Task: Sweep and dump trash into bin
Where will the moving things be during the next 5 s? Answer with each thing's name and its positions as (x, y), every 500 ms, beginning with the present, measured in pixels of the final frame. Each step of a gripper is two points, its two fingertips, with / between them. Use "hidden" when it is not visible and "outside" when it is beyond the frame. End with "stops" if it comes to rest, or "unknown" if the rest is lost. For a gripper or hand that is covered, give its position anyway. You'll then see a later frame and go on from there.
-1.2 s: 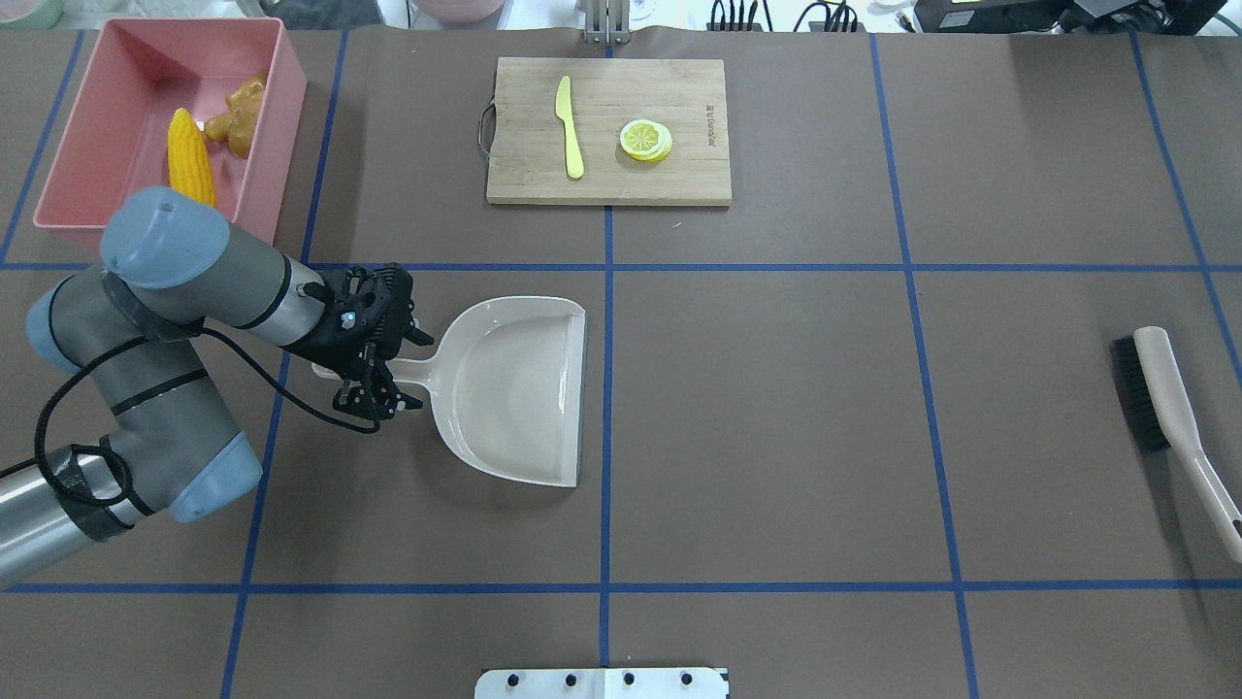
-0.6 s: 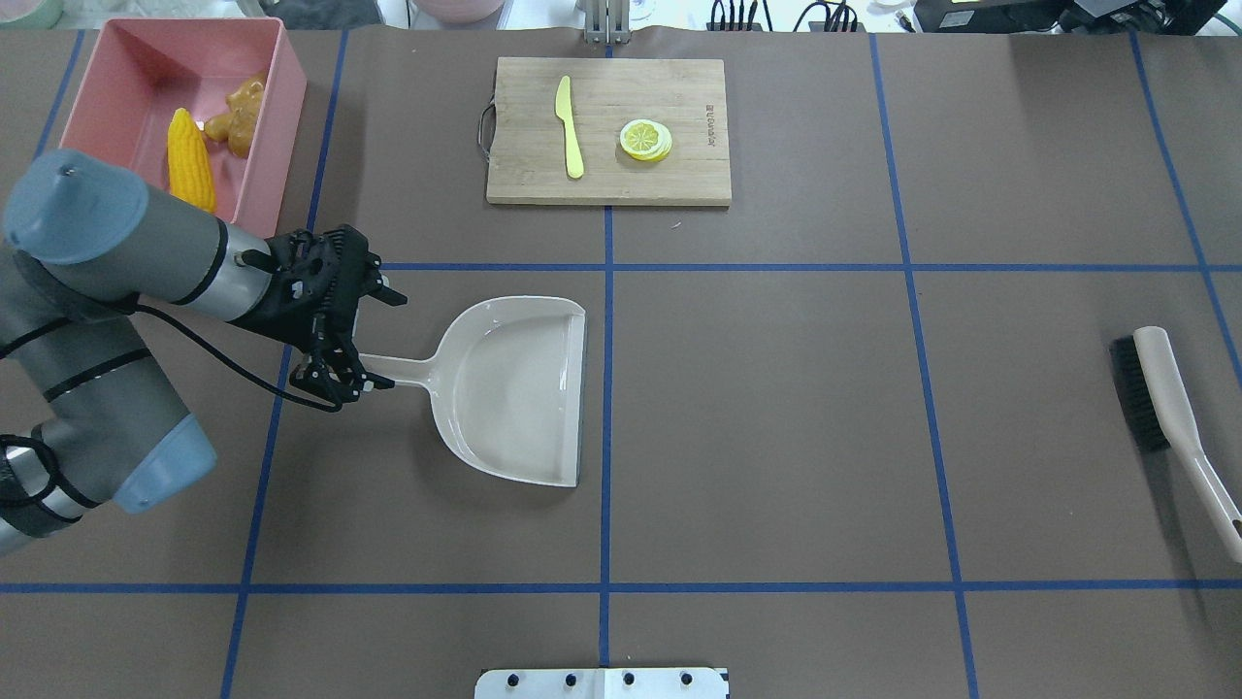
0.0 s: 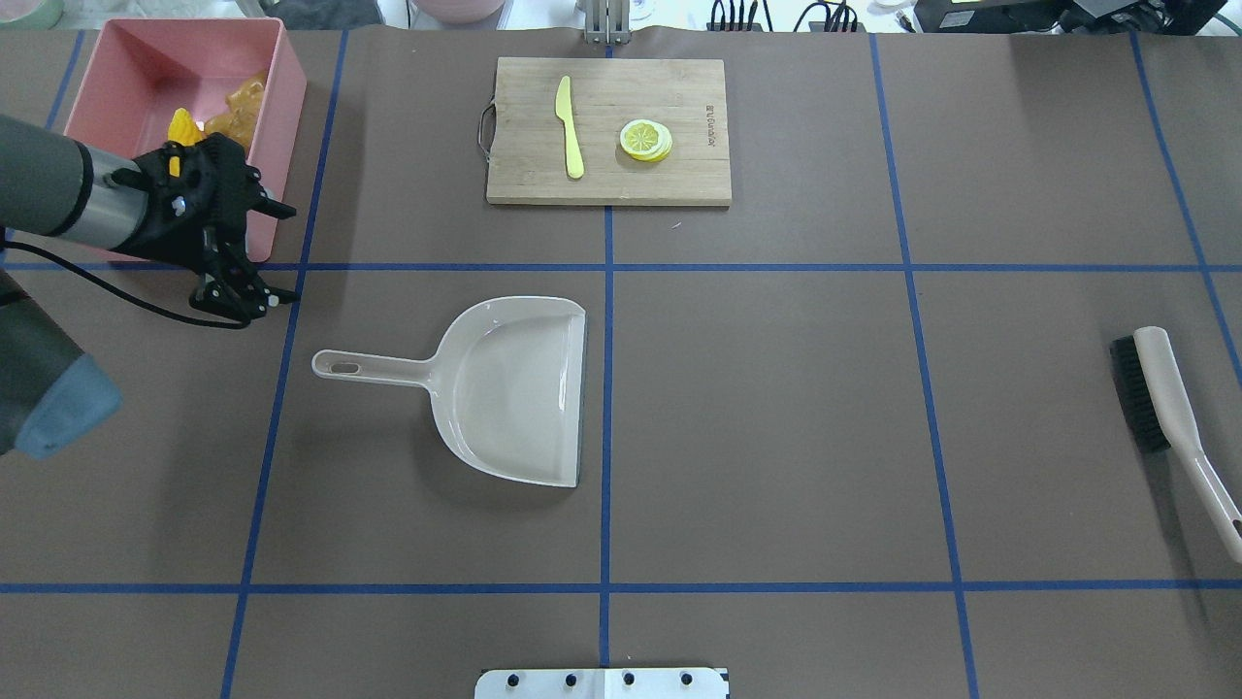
robot's left gripper: (291, 217)/(293, 294) (39, 125)/(74, 189) outside outside outside outside stops

